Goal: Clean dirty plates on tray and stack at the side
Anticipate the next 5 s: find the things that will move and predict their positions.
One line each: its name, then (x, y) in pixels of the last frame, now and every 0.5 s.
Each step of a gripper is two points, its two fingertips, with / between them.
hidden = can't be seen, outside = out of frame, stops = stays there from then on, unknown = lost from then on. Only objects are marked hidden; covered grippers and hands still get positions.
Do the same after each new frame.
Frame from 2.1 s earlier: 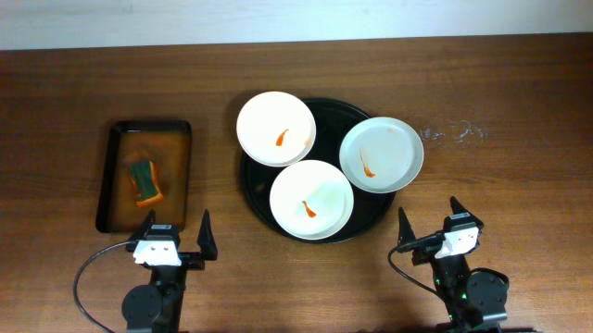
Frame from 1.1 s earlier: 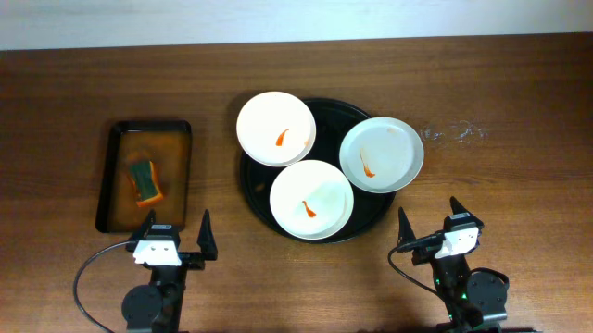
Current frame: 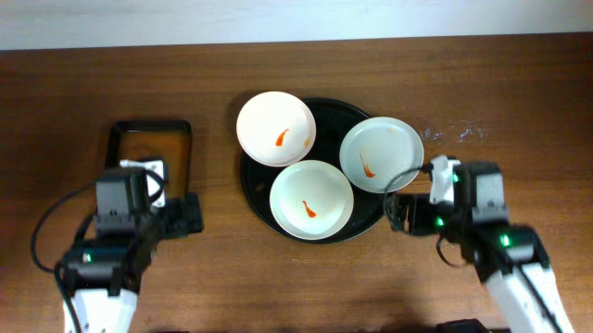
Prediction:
orange and green sponge: hidden (145, 182) (145, 182) (146, 177) (147, 172) (158, 165) (213, 155) (294, 162) (320, 186) (320, 202) (314, 204)
robot's left gripper: (146, 208)/(197, 201) (124, 184)/(172, 170) (128, 186)/(154, 176) (139, 188)/(151, 184) (149, 186)/(149, 186) (146, 167)/(146, 167) (174, 155)/(174, 155) (301, 163)/(301, 163) (318, 183)/(318, 183) (322, 203)/(322, 203) (317, 204)/(317, 204)
robot's right gripper: (386, 202)/(429, 201) (371, 195)/(409, 196) (371, 196)/(408, 196) (373, 196)/(407, 197) (374, 192)/(407, 193) (374, 188)/(407, 188) (373, 189)/(403, 190) (351, 200)/(367, 201) (351, 202)/(357, 203) stops

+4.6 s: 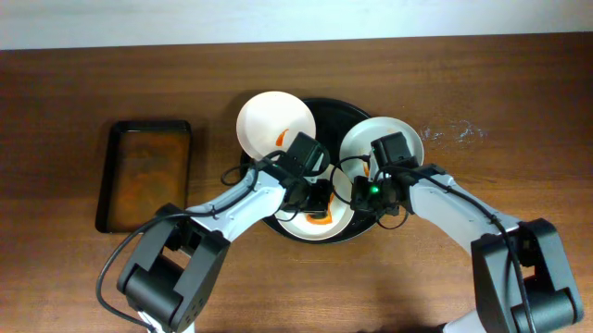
orange and green sponge: (320, 205) (313, 203) (322, 203) (330, 206) (315, 209) (285, 192) (276, 186) hidden hidden hidden hidden
cream plate: (313, 201) (313, 200) (313, 200) (313, 200) (313, 200) (313, 200) (313, 200) (324, 195) (351, 184) (352, 159) (445, 130)
robot's left gripper: (324, 205)/(324, 205) (310, 202)/(310, 202) (303, 196)/(303, 196) (333, 208)/(333, 208) (313, 201)/(313, 201) (273, 182)/(273, 182) (263, 177)/(263, 177) (243, 171)/(243, 171) (235, 170)/(235, 170) stops
robot's right gripper: (353, 203)/(353, 203) (354, 205)/(354, 205) (353, 206)/(353, 206) (353, 207)/(353, 207) (353, 207)/(353, 207) (353, 209)/(353, 209) (344, 203)/(356, 205) (356, 207)/(356, 207) (388, 174)/(389, 174) (382, 154)/(382, 154) (478, 125)/(478, 125)

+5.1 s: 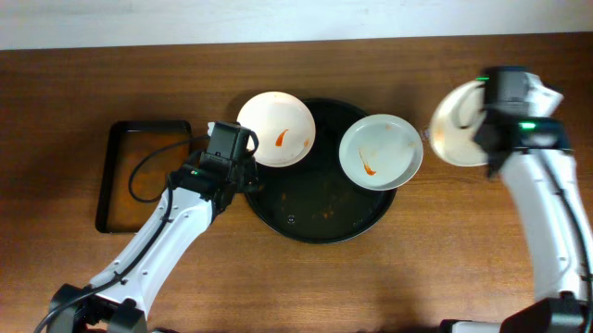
orange and green sponge: hidden hidden hidden hidden (307, 164) (346, 188) (337, 189) (319, 168) (309, 153) hidden hidden
cream plate: (468, 124) (480, 164) stops
pale blue plate: (381, 152) (381, 152) (381, 152) (367, 163) (348, 178) (347, 179) (345, 176) (339, 169) (336, 168) (344, 163) (353, 158)
robot's left gripper: (239, 171)/(239, 171) (240, 171)/(240, 171) (240, 172)/(240, 172) (251, 166)/(251, 166) (313, 162)/(313, 162) (351, 191)/(351, 191) (341, 193)/(341, 193) (314, 167)/(314, 167) (305, 152)/(305, 152) (280, 160)/(280, 160) (275, 167)/(275, 167)
robot's right gripper: (520, 140)/(520, 140) (517, 167)/(527, 176) (422, 138)/(441, 147) (402, 170)/(402, 170) (384, 183)/(384, 184) (384, 184)/(384, 184) (385, 186)/(385, 186) (381, 183)/(388, 185) (376, 174)/(389, 178) (370, 166)/(384, 169) (375, 174)/(376, 174)

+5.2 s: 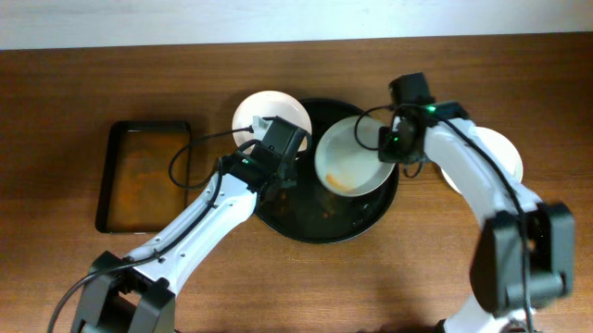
orange and green sponge: hidden hidden hidden hidden hidden hidden hidden hidden hidden (274, 152) (325, 175)
pale blue plate: (356, 156) (375, 140) (388, 136) (421, 141) (487, 164) (485, 164) stops
pale pink plate: (271, 128) (274, 130) (274, 130) (274, 130) (274, 130) (274, 130) (274, 130) (274, 130) (310, 170) (320, 191) (320, 191)
robot's left gripper: (272, 166)/(272, 166) (271, 165)/(271, 165) (271, 165)/(271, 165) (271, 165)/(271, 165) (271, 165)/(271, 165) (238, 153)/(238, 153) (222, 151)/(222, 151) (222, 151)/(222, 151) (222, 151)/(222, 151) (273, 151)/(273, 151) (325, 175)/(325, 175)
robot's right gripper: (395, 153)/(395, 153) (420, 140)/(420, 140) (421, 133)/(421, 133) (460, 139)/(460, 139) (529, 164)/(538, 170) (450, 145)/(468, 154) (330, 127)/(351, 127) (298, 154)/(306, 155) (347, 170)/(347, 170) (358, 181)/(358, 181) (358, 182)/(358, 182)

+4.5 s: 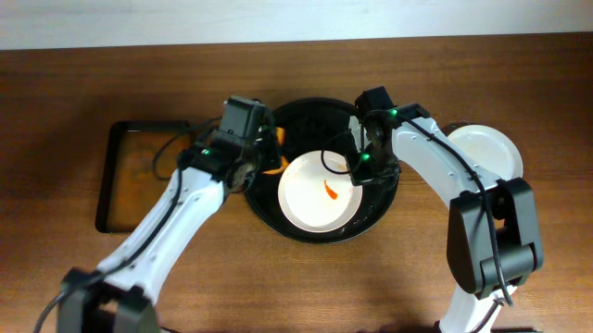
orange and green sponge: (274, 152) (325, 175) (338, 189) (338, 197) (322, 188) (318, 185) (297, 172) (257, 153) (247, 163) (275, 167) (271, 169)
pale pink plate: (320, 191) (320, 191) (320, 191) (319, 190) (309, 180) (306, 178) (306, 177) (313, 180) (313, 180) (311, 183) (312, 186)
robot's left gripper: (273, 151)/(273, 151) (325, 175)/(325, 175) (341, 187)/(341, 187) (339, 199)/(339, 199) (316, 184)/(316, 184) (315, 184)/(315, 184) (291, 170)/(291, 170) (251, 152)/(251, 152) (243, 161)/(243, 161) (273, 165)/(273, 165) (294, 184)/(294, 184)
robot's right gripper: (358, 181)/(358, 181) (358, 182)/(358, 182) (358, 182)/(358, 182) (360, 183)/(360, 183) (357, 182)/(357, 182) (338, 178)/(338, 178) (339, 187)/(339, 187) (338, 176)/(346, 177) (348, 181)/(359, 181) (349, 188)/(349, 188) (349, 189)/(350, 189)

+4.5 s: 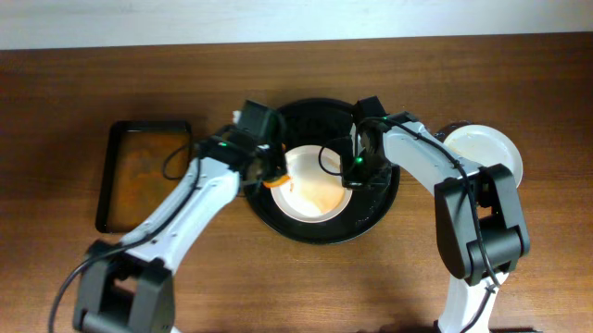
orange and green sponge: (275, 167) (271, 169) (267, 171) (262, 173) (243, 156) (249, 153) (255, 149) (270, 150) (320, 168) (329, 187) (317, 182)
pale pink plate: (311, 183) (312, 186) (313, 188) (314, 191) (337, 170) (360, 163) (382, 156) (413, 149) (475, 147) (483, 159) (482, 163)
robot's left gripper: (273, 165)/(273, 165) (294, 184)/(294, 184) (264, 171)/(264, 171) (257, 168)/(257, 168) (236, 150)/(236, 150) (233, 149)/(233, 149) (233, 149)/(233, 149) (277, 135)/(277, 135) (323, 164)/(323, 164) (334, 191)/(334, 191) (319, 185)/(319, 185)
robot's right gripper: (349, 188)/(349, 188) (349, 189)/(350, 189) (349, 193)/(349, 193) (353, 191)/(355, 191) (378, 163)/(378, 163) (390, 144)/(390, 144) (391, 135)/(391, 135) (468, 137)/(468, 137) (528, 165)/(528, 166) (513, 164)/(533, 182) (508, 165)/(527, 183)

